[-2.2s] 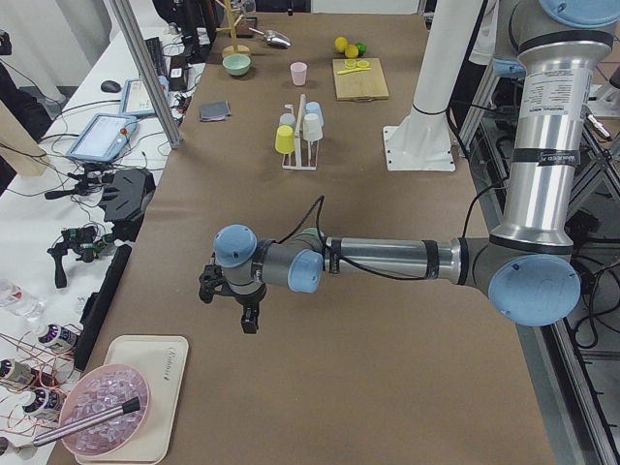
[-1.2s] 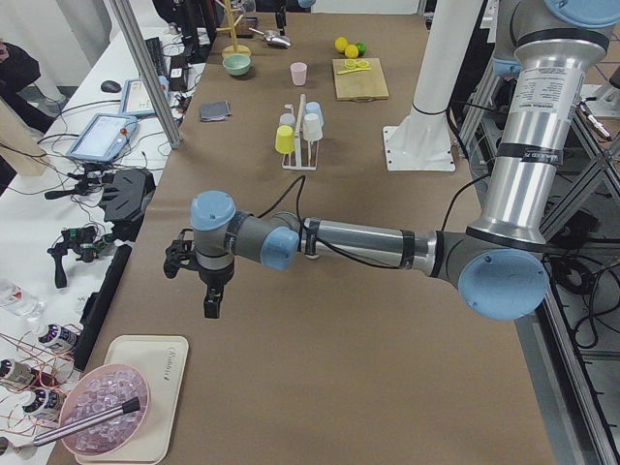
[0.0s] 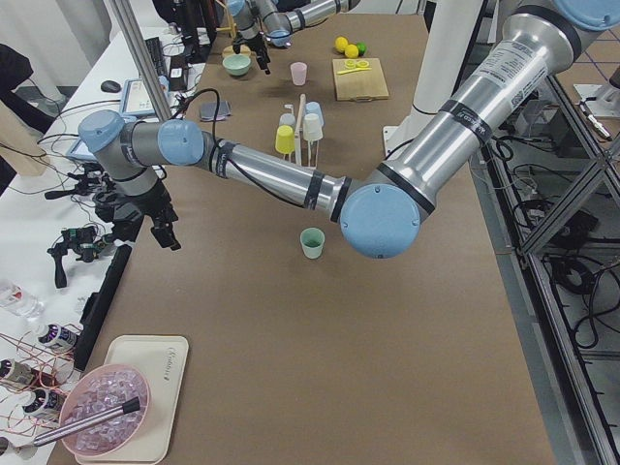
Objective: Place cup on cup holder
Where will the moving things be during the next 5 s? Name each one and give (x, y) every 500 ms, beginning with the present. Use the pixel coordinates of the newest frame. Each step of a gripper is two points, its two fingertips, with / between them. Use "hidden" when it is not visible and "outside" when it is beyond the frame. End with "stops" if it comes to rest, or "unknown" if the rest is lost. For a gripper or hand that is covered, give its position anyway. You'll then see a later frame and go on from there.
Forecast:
green cup: (312, 242) (312, 242) (312, 242) (312, 242) (312, 242) (312, 242) (312, 242) (312, 242) (313, 243) (316, 242) (290, 235)
pink cup: (298, 74) (298, 74) (298, 74) (298, 74) (298, 74) (298, 74) (298, 74) (297, 72) (291, 69) (276, 65) (276, 51)
robot's left gripper: (176, 249)/(175, 223) (221, 244)/(219, 222) (252, 239)/(252, 218) (272, 244)/(273, 223) (283, 250)/(284, 230) (294, 252)/(296, 231) (299, 253)/(301, 231) (304, 255)/(306, 234) (311, 258)/(312, 237) (316, 254)/(316, 239) (312, 255)/(311, 239)
robot's right gripper: (269, 75)/(269, 64) (277, 76)/(277, 65) (284, 74)/(284, 64) (288, 77)/(289, 67) (292, 80)/(292, 70) (295, 81)/(294, 71) (298, 83)/(297, 74) (299, 84)/(299, 76) (291, 77)/(291, 72) (275, 73)/(271, 73) (275, 53)/(268, 61)

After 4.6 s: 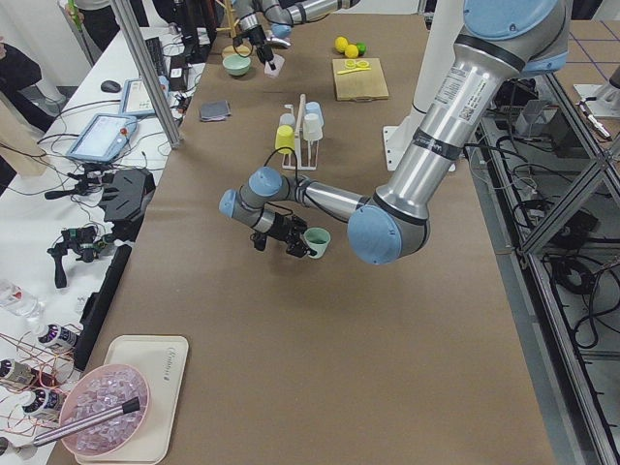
green cup: (316, 242) (286, 234) (257, 226) (221, 206) (181, 175) (142, 144) (166, 122) (191, 102) (229, 100) (261, 101) (285, 107)
pink cup: (274, 65) (277, 49) (279, 32) (279, 30) (277, 42) (275, 55) (277, 66) (278, 77) (281, 82) (283, 87) (287, 92)
robot's left gripper: (316, 254)/(316, 239) (310, 255)/(309, 239) (267, 244)/(264, 227) (215, 233)/(212, 214) (167, 213)/(167, 192) (145, 158)/(148, 137) (160, 123)/(167, 101) (187, 114)/(194, 94) (223, 110)/(229, 92) (259, 112)/(264, 95) (281, 116)/(286, 100)
robot's right gripper: (274, 72)/(270, 73) (276, 49)/(269, 59) (285, 27)/(274, 38) (285, 21)/(272, 29) (287, 41)/(273, 45) (284, 51)/(269, 52) (285, 64)/(271, 66) (287, 74)/(272, 77) (290, 84)/(275, 86) (291, 87)/(276, 91) (295, 91)/(280, 95)

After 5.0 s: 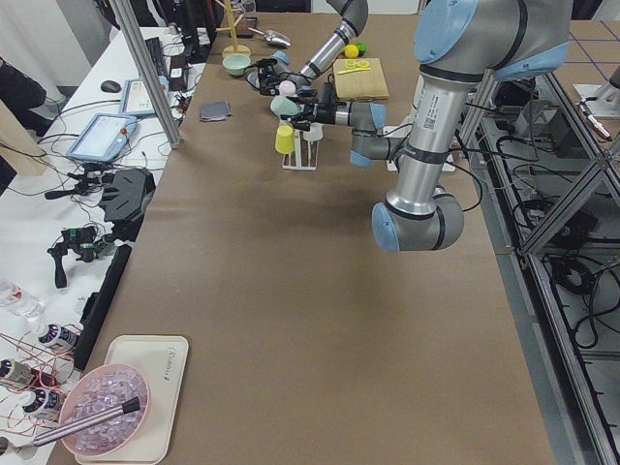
green cup: (284, 107) (298, 110) (301, 114) (303, 117) (306, 121) (310, 133) (312, 140) (312, 140) hidden hidden (312, 140)
pink cup: (287, 92) (287, 100) (288, 111) stops
robot's left gripper: (280, 116)/(285, 100) (294, 120)/(298, 104) (295, 124)/(299, 108) (297, 125)/(301, 110) (299, 127)/(303, 112) (298, 130)/(301, 114) (295, 131)/(299, 111) (254, 114)/(261, 94) (197, 143)/(208, 123) (178, 209)/(190, 187) (191, 255)/(203, 232)
robot's right gripper: (294, 91)/(280, 94) (296, 92)/(281, 96) (289, 81)/(268, 85) (264, 51)/(245, 63) (234, 31)/(233, 55) (244, 55)/(260, 67) (282, 65)/(294, 62) (304, 56)/(305, 48) (312, 42)/(307, 34) (307, 23)/(306, 15) (304, 12)/(307, 4)

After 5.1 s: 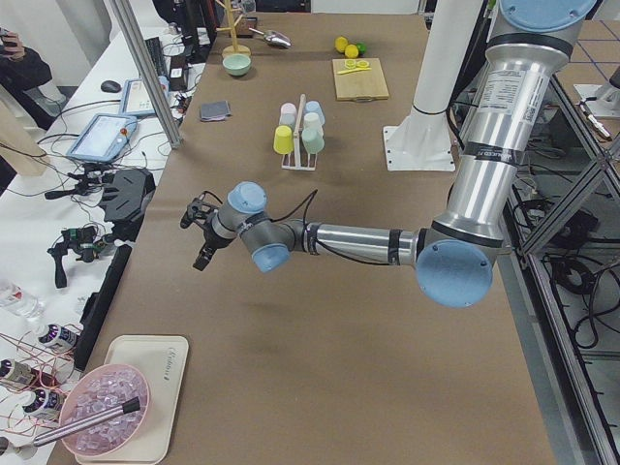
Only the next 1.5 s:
robot's left gripper: (196, 267)/(209, 243) (237, 347)/(247, 315) (292, 383)/(292, 344) (328, 373)/(326, 335)

